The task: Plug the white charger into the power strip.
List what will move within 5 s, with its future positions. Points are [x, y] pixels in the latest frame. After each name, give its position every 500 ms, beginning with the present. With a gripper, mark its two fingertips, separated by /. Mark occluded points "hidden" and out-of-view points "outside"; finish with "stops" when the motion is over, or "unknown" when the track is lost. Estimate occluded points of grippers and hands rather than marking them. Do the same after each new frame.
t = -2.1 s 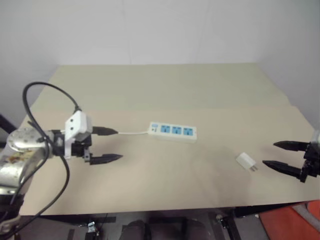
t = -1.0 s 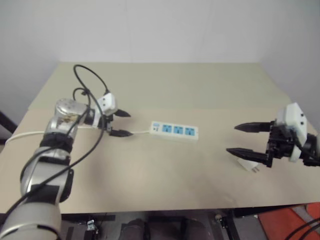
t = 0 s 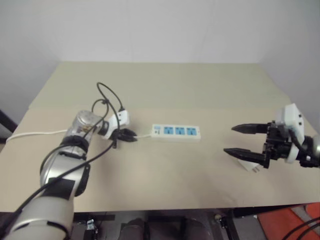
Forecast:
white power strip with blue sockets: [176, 133] [174, 133] [172, 151] [170, 154] stops
left gripper: [137, 135]/[138, 140] [134, 139]/[135, 141] [131, 165]/[132, 169] [128, 157]/[129, 164] [137, 143]/[139, 160] [145, 136]/[148, 158] [150, 139]/[153, 161] [156, 142]/[158, 163] [155, 144]/[158, 165] stops
right gripper: [231, 128]/[223, 149] [231, 127]/[223, 148] [233, 128]/[225, 148] [233, 125]/[225, 146] [234, 127]/[225, 147] [235, 127]/[226, 147] [236, 126]/[227, 145] [237, 125]/[227, 144] [238, 123]/[227, 142] [238, 121]/[227, 140] [237, 121]/[227, 140]

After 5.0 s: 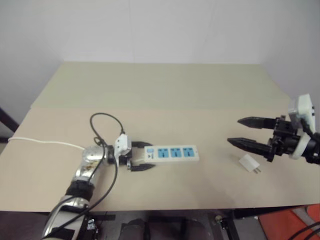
white power strip with blue sockets: [171, 154] [175, 156] [179, 161] [183, 165] [187, 164] [190, 163] [190, 162] [190, 162] [189, 162] [188, 161] [186, 160]
white charger: [249, 163] [249, 163] [249, 163] [249, 163] [249, 163] [249, 163] [249, 163] [250, 163] [233, 147] [204, 122] [182, 130]
left gripper: [154, 145]/[155, 166] [157, 148]/[158, 166] [161, 151]/[161, 169] [165, 154]/[165, 173] [167, 152]/[168, 172] [170, 152]/[170, 171] [170, 151]/[171, 170] [170, 151]/[171, 170] [169, 151]/[170, 170] [168, 151]/[169, 170] [166, 150]/[168, 169]
right gripper: [237, 121]/[227, 140] [240, 124]/[232, 138] [244, 128]/[238, 136] [247, 131]/[243, 134] [247, 143]/[244, 148] [246, 150]/[242, 155] [243, 155]/[237, 161] [242, 157]/[236, 163] [226, 141]/[221, 146] [198, 113]/[194, 119] [177, 121]/[173, 129]

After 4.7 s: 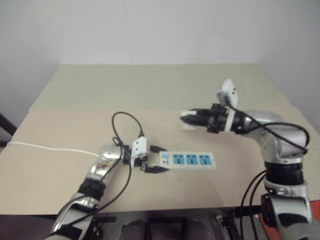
white charger: [189, 121] [177, 136] [168, 148] [172, 148] [176, 151] [176, 152] stops
left gripper: [167, 151]/[169, 170] [165, 150]/[167, 169] [162, 149]/[166, 169] [163, 150]/[166, 169] [164, 151]/[167, 170] [164, 151]/[166, 171] [162, 152]/[164, 171] [162, 152]/[165, 172] [162, 152]/[164, 172] [161, 152]/[163, 172] [158, 151]/[161, 173]
right gripper: [185, 111]/[179, 118] [173, 128]/[169, 136] [163, 141]/[161, 149] [168, 141]/[165, 149] [172, 144]/[169, 152] [173, 145]/[170, 155] [170, 146]/[168, 156] [171, 147]/[168, 157] [170, 147]/[168, 157] [170, 147]/[168, 166] [171, 146]/[170, 166]

